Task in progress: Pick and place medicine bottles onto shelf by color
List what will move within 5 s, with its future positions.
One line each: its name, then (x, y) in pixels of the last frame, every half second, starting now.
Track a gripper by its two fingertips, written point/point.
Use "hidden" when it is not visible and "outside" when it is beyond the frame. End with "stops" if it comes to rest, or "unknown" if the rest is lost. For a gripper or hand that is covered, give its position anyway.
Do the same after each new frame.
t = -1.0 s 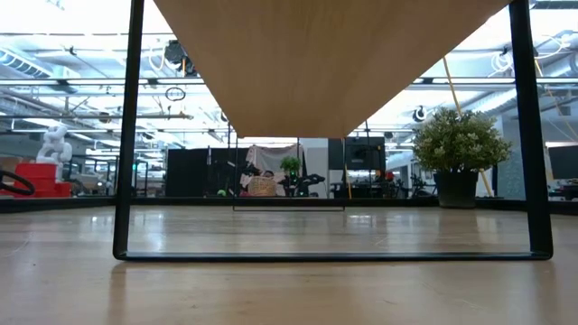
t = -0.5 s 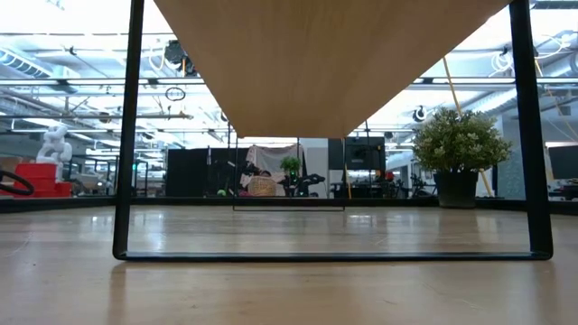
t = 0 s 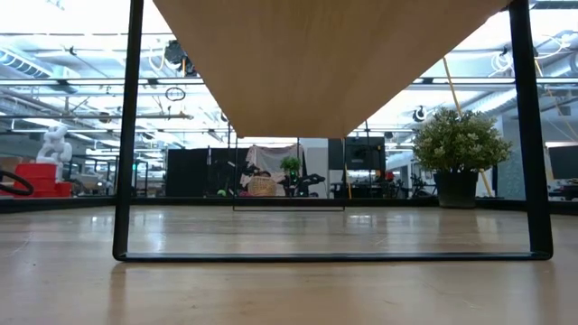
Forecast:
left gripper: outside (187, 51)/(187, 51) (178, 73)/(178, 73) (173, 88)/(173, 88) (167, 103)/(167, 103) (162, 94)/(162, 94) (157, 88)/(157, 88) (155, 92)/(155, 92) (150, 97)/(148, 97) (145, 102)/(142, 101) (140, 102)/(136, 102)
right gripper: outside (463, 47)/(470, 79) (463, 93)/(470, 124) (464, 87)/(468, 117) (464, 80)/(467, 111) (473, 67)/(472, 98) (480, 56)/(477, 87) (482, 52)/(476, 84) (479, 55)/(476, 86) (477, 57)/(475, 88) (475, 60)/(475, 89)

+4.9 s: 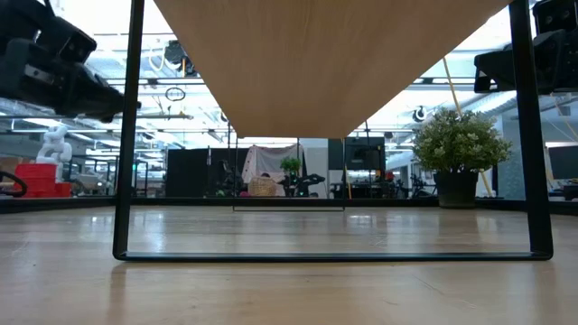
left gripper: (141, 106)/(136, 105) (137, 90)/(133, 89) (135, 81)/(131, 80) stops

